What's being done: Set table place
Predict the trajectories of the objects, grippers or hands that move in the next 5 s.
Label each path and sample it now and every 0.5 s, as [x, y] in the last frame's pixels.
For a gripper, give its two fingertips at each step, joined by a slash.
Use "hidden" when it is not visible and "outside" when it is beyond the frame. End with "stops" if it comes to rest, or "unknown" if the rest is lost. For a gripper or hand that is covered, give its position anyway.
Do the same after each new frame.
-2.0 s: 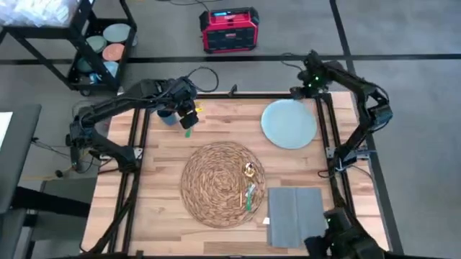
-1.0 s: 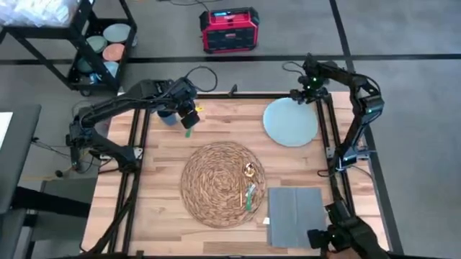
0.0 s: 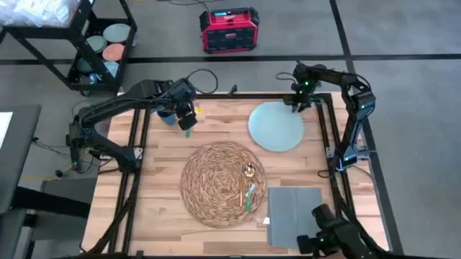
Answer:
light blue plate: [276, 126] [269, 119] [253, 118] [248, 120] [249, 122] [249, 122] [249, 122] [244, 122] [234, 122] [221, 129] [216, 131]
left gripper: [183, 129]/[194, 123] [182, 129]/[194, 123] [179, 128]/[191, 121] [176, 126]/[187, 119] stops
right gripper: [293, 112]/[299, 112] [292, 109]/[295, 108] [274, 103]/[277, 102] [270, 94]/[274, 93] [274, 94]/[278, 93] [273, 107]/[277, 105] [269, 115]/[274, 113] [265, 119]/[271, 117] [257, 114]/[261, 113] [248, 119]/[251, 118] [248, 120]/[252, 119]

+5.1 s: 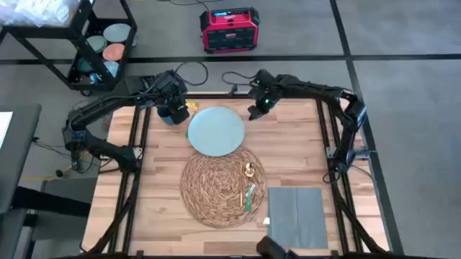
light blue plate: [216, 131] [216, 131] [216, 131] [216, 131] [215, 131] [210, 131] [207, 132] [206, 133] stops
left gripper: [177, 124]/[187, 117] [178, 124]/[188, 117] [178, 124]/[188, 117] [177, 124]/[187, 117] [177, 124]/[187, 117] [177, 124]/[187, 117] [180, 127]/[188, 119] [185, 134]/[188, 124] [189, 140]/[189, 129] [180, 145]/[177, 133] [181, 147]/[177, 135]
right gripper: [249, 119]/[253, 119] [243, 119]/[251, 121] [240, 127]/[248, 129] [237, 135]/[245, 137] [235, 134]/[243, 136] [235, 132]/[240, 132] [242, 124]/[245, 124] [254, 111]/[257, 112] [267, 99]/[270, 100] [278, 89]/[280, 89] [275, 94]/[278, 95]

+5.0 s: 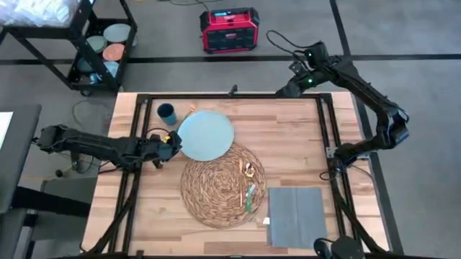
light blue plate: [205, 135] [205, 135] [209, 133] [215, 138] [226, 151] [213, 171] [215, 182] stops
left gripper: [181, 147]/[177, 135] [184, 145]/[180, 135] [189, 143]/[185, 134] [196, 147]/[192, 141] [202, 158]/[200, 156] [189, 173]/[188, 172] [192, 183]/[190, 181] [192, 191]/[191, 189] [186, 187]/[185, 184] [179, 183]/[178, 181] [180, 175]/[179, 173]
right gripper: [275, 94]/[278, 95] [276, 94]/[279, 96] [273, 99]/[276, 100] [270, 103]/[273, 104] [269, 106]/[272, 107] [272, 106]/[273, 107] [271, 106]/[272, 108] [271, 112]/[273, 113] [277, 116]/[280, 118] [293, 142]/[296, 142] [307, 173]/[310, 172]

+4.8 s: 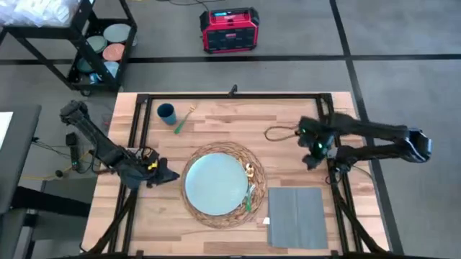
grey cloth napkin: [297, 217] [297, 217] [297, 217] [297, 217] [299, 217] [301, 217] [303, 217] [297, 200] [296, 195] stops
right gripper: [307, 169]/[310, 168] [306, 178]/[310, 177] [309, 188]/[314, 187] [311, 197]/[318, 198] [311, 203]/[318, 203] [310, 205]/[316, 204] [308, 202]/[312, 202] [297, 181]/[300, 180] [300, 165]/[307, 165] [303, 165]/[311, 165] [303, 189]/[312, 187]

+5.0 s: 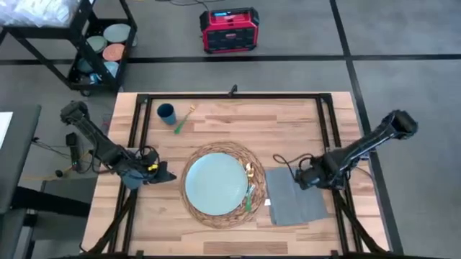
grey cloth napkin: [296, 195] [295, 195] [293, 195] [292, 195] [288, 195] [283, 194] stops
left gripper: [177, 178]/[176, 176] [175, 175]/[173, 173] [172, 172]/[171, 171] [170, 169]/[169, 168] [170, 170]/[168, 168] [169, 171]/[168, 170] stops
right gripper: [303, 189]/[312, 187] [302, 190]/[310, 189] [302, 191]/[308, 190] [302, 192]/[305, 192] [292, 190]/[295, 190] [277, 187]/[280, 187] [281, 184]/[286, 187] [286, 188]/[292, 193] [285, 199]/[291, 206] [281, 203]/[286, 209] [277, 206]/[281, 211]

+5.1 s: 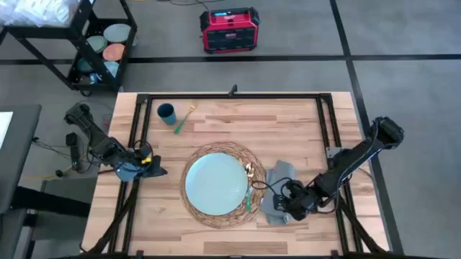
grey cloth napkin: [279, 193] [279, 193] [278, 193] [278, 194] [278, 194] [279, 195] [280, 196] [282, 199] [283, 203] stops
right gripper: [276, 207]/[280, 212] [276, 212]/[280, 217] [275, 218]/[280, 223] [276, 222]/[280, 228] [277, 223]/[281, 228] [277, 222]/[281, 227] [278, 224]/[281, 227] [281, 226]/[284, 230] [285, 230]/[288, 235] [282, 204]/[287, 209] [270, 185]/[275, 189]

